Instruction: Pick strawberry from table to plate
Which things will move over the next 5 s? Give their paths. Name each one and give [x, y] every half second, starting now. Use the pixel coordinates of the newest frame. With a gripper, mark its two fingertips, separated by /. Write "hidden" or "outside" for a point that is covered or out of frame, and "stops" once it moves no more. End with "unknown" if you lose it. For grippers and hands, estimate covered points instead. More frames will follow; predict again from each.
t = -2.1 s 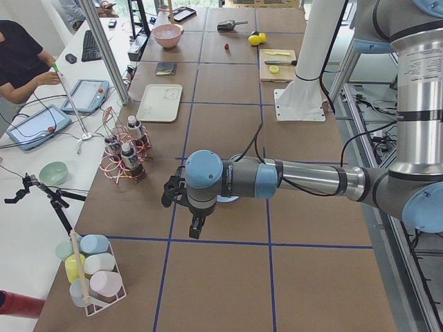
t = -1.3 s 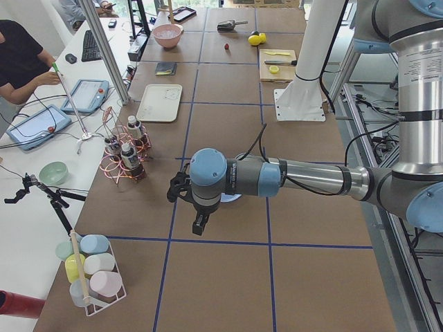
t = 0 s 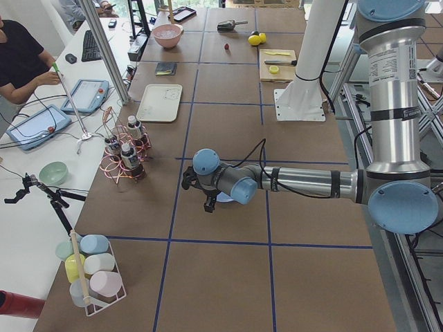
blue plate: [225, 185] [225, 185] [225, 183] [225, 180] [226, 151] [227, 119] [227, 99] stops
robot's left gripper: [213, 208]/[219, 189] [219, 206]/[223, 188] [221, 209]/[225, 194] [221, 202]/[222, 199] [220, 173]/[221, 172] [220, 128]/[220, 128] [226, 113]/[226, 112] [226, 111]/[226, 111] [227, 111]/[227, 110] [227, 114]/[227, 109] [222, 110]/[223, 99]

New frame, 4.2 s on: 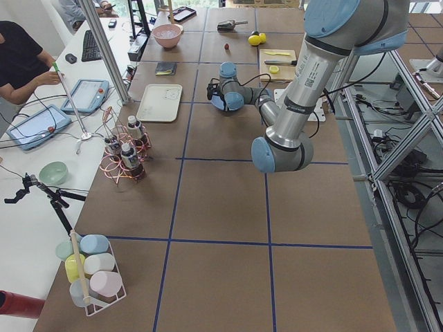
robot's left gripper: [227, 112]/[227, 111] [225, 114]/[226, 104] [221, 107]/[222, 95] [219, 105]/[221, 91] [220, 104]/[221, 91] [219, 105]/[221, 91] [219, 105]/[220, 91] [219, 105]/[220, 91] [222, 108]/[224, 93] [220, 112]/[221, 96] [219, 113]/[220, 97]
robot's right gripper: [224, 7]/[222, 2] [224, 7]/[222, 3] [223, 16]/[222, 12] [220, 34]/[220, 30] [222, 43]/[222, 38] [226, 48]/[225, 43] [226, 49]/[226, 45] [225, 49]/[225, 47] [217, 59]/[218, 57] [216, 79]/[217, 77] [217, 93]/[218, 91]

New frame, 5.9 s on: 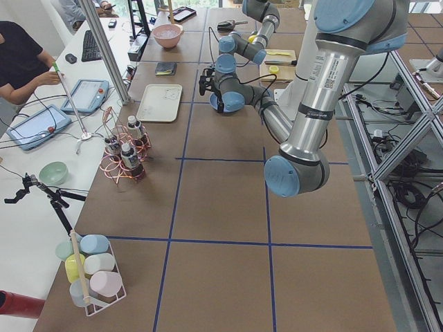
robot's left gripper: [220, 112]/[221, 96] [220, 112]/[221, 96] [220, 112]/[221, 96] [219, 112]/[220, 96] [213, 121]/[216, 106] [192, 150]/[200, 134] [179, 195]/[192, 178] [194, 222]/[204, 200] [203, 228]/[212, 205] [199, 233]/[209, 210] [188, 230]/[200, 208]
robot's right gripper: [224, 100]/[225, 97] [224, 101]/[225, 98] [224, 102]/[226, 98] [221, 98]/[225, 90] [216, 65]/[219, 58] [215, 29]/[216, 23] [217, 4]/outside [219, 1]/outside [222, 3]/outside [222, 9]/[220, 4] [222, 9]/[220, 4]

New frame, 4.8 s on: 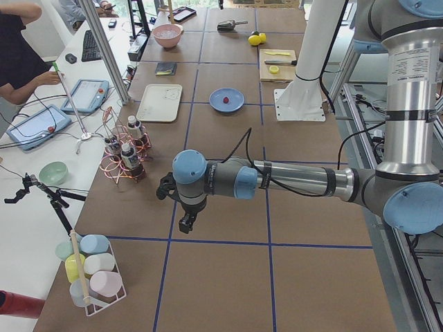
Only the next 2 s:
robot's left gripper: [190, 229]/[202, 206] [190, 234]/[202, 211] [194, 238]/[206, 215] [196, 240]/[207, 217] [197, 241]/[208, 218]

